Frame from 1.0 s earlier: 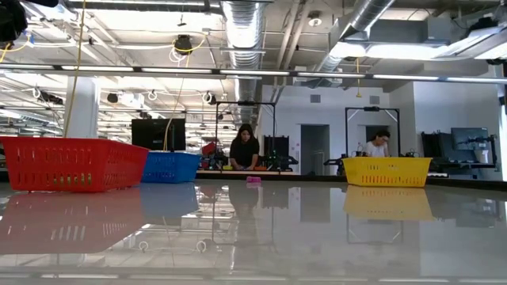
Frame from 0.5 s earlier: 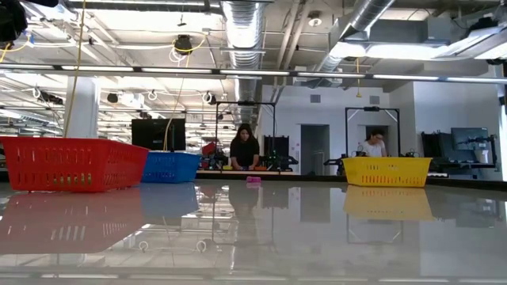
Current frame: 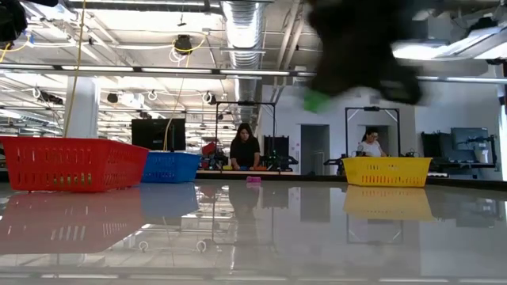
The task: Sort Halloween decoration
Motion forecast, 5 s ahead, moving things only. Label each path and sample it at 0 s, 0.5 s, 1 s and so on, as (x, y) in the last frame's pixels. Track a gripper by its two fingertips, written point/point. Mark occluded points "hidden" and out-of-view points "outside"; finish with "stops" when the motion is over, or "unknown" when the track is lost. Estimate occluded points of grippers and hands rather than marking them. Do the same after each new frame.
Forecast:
green toy: (316, 100) (167, 144) (48, 180) stops
small pink toy: (253, 180) (253, 180) (253, 180) (253, 180) (253, 180) (254, 179) (256, 179) (239, 163) (223, 148) hidden hidden
robot's left gripper: outside outside outside outside outside outside stops
robot's right gripper: (328, 111)/(337, 120) (109, 87)/(115, 94) (93, 104)/(115, 120) (213, 132)/(228, 135) (239, 168)/(256, 167) (249, 180)/(264, 177) (257, 180)/(264, 178) (259, 180)/(264, 179) (238, 161)/(241, 161) (178, 123)/(182, 124) (166, 112)/(177, 117)

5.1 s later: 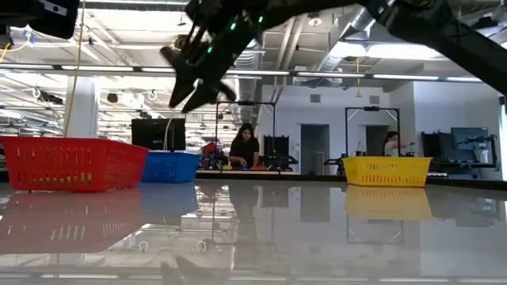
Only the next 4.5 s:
robot's left gripper: outside outside outside (129, 36)/(129, 36) (114, 61)/(114, 61) (115, 85)/(115, 85) stops
robot's right gripper: (170, 107)/(183, 112) (243, 61)/(249, 64) (299, 18)/(298, 30) (359, 31)/(353, 43) (367, 78)/(363, 86) (361, 94)/(359, 100) (362, 100)/(360, 105) (372, 134)/(370, 138) (381, 153)/(379, 155) (382, 153)/(379, 155)

